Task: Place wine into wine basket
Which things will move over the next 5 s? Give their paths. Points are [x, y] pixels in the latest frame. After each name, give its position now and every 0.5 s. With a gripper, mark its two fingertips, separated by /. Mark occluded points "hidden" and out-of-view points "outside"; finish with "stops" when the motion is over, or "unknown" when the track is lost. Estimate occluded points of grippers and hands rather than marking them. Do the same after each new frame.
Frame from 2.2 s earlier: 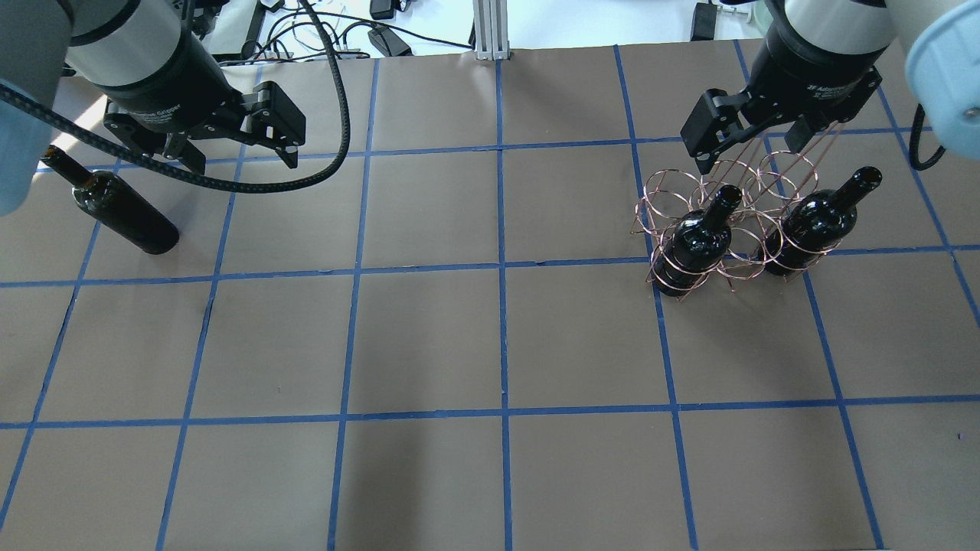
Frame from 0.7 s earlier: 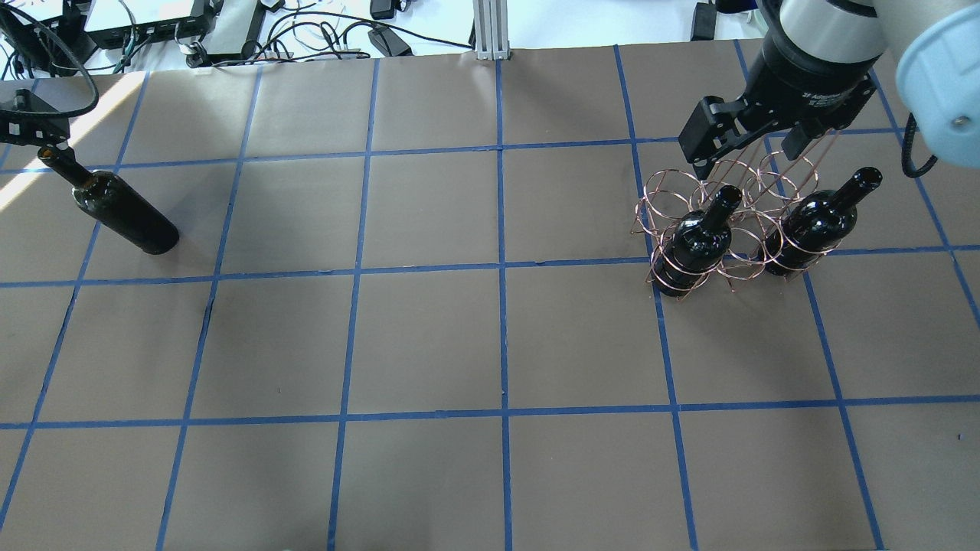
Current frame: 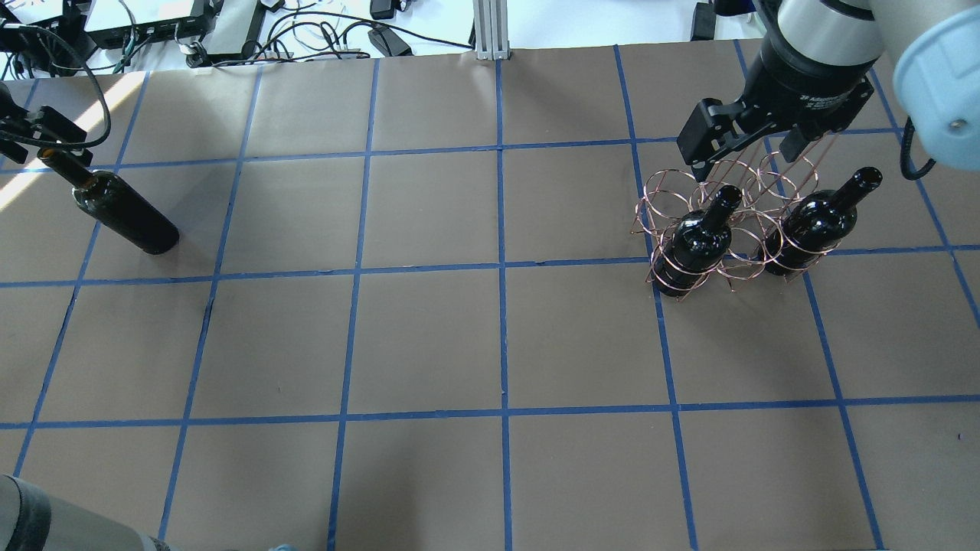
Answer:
dark wine bottle: [121, 208] [121, 208] [121, 208] [122, 208] [116, 204] [164, 209] [224, 216] [295, 257] [367, 302] [411, 335] [412, 342]
robot's left gripper: [15, 153]/[77, 155] [28, 158]/[82, 158] [36, 160]/[83, 159] [56, 161]/[76, 160] [50, 157]/[70, 156] [68, 165]/[89, 163] [151, 174]/[173, 167] [282, 192]/[306, 182] [365, 269]/[389, 260] [380, 309]/[404, 300] [386, 315]/[410, 306]

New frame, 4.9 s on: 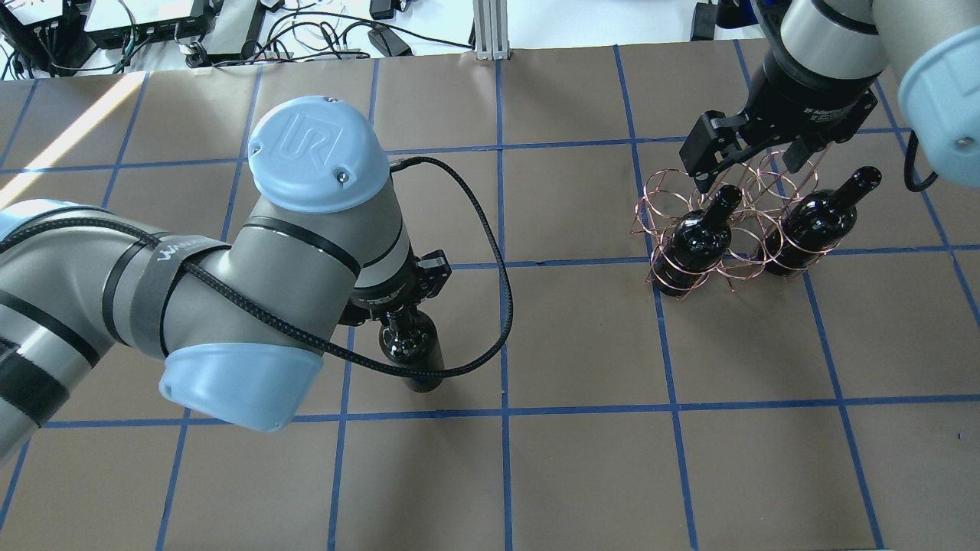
dark wine bottle: [410, 344] [415, 336] [419, 327] [417, 324] [410, 322] stops
robot's left gripper: [383, 316]/[407, 306] [394, 314]/[418, 305] [394, 305]/[418, 295] [392, 301]/[416, 291] [383, 294]/[406, 284] [369, 298]/[414, 278] [299, 227]/[375, 197] [209, 179]/[294, 158] [180, 205]/[266, 184] [107, 180]/[194, 152] [48, 171]/[140, 140]
robot's right gripper: [704, 184]/[787, 165] [704, 183]/[787, 164] [706, 184]/[790, 165] [706, 183]/[790, 164] [705, 182]/[789, 164] [705, 184]/[789, 166] [699, 183]/[785, 169] [605, 206]/[689, 200] [481, 225]/[559, 227] [399, 255]/[471, 262] [379, 269]/[449, 278]

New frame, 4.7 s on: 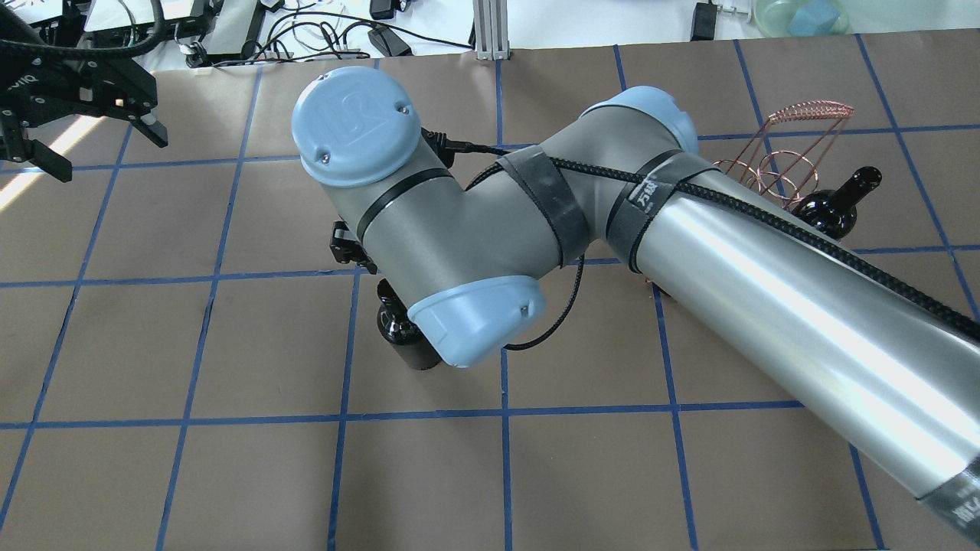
dark wine bottle: [409, 326] [409, 326] [409, 326] [409, 326] [410, 321] [505, 303] [672, 276] [785, 233] [793, 179] [780, 175] [776, 181]
robot's left gripper: [74, 173]/[163, 142] [43, 172]/[135, 141] [36, 156]/[129, 126] [36, 155]/[130, 125] [43, 161]/[136, 130] [77, 174]/[168, 144] [201, 207]/[288, 177] [207, 195]/[293, 186] [208, 171]/[293, 170] [211, 149]/[296, 144] [211, 142]/[297, 133]
robot's right gripper: [385, 264]/[456, 272] [372, 281]/[441, 289] [372, 293]/[438, 300] [386, 301]/[426, 305] [389, 304]/[413, 307] [475, 268]/[502, 269] [684, 240]/[716, 234] [824, 194]/[856, 187] [821, 133]/[851, 126] [807, 128]/[833, 120] [799, 138]/[823, 129]

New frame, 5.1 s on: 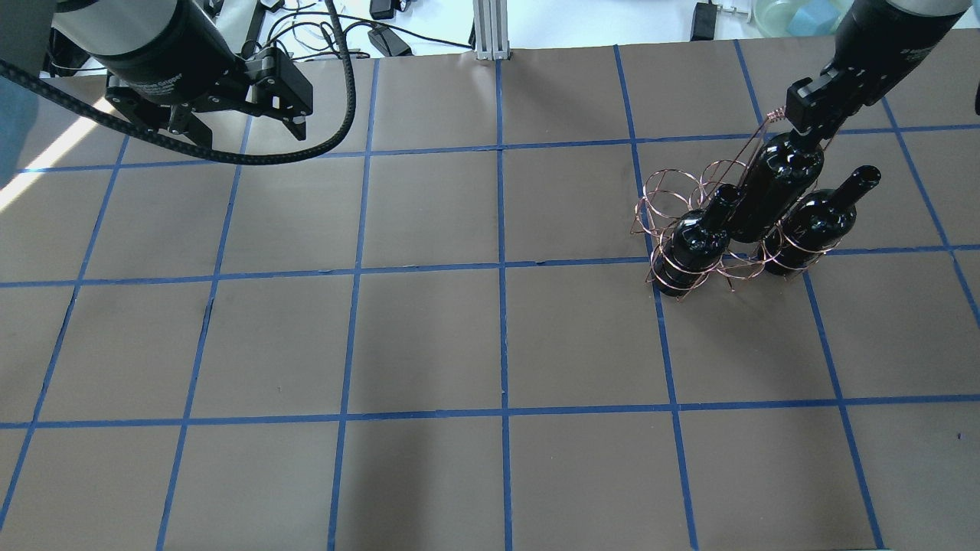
dark wine bottle: [775, 182] [781, 181] [782, 187] [777, 195] [768, 207] [758, 222] [759, 227] stops
robot's right gripper: [798, 141]/[822, 132] [807, 142]/[831, 134] [807, 147]/[831, 139] [803, 155]/[826, 146] [789, 170]/[810, 161] [776, 186]/[796, 178] [774, 186]/[797, 178] [798, 137]/[878, 114] [721, 124]/[817, 106] [692, 128]/[787, 118] [696, 142]/[791, 130]

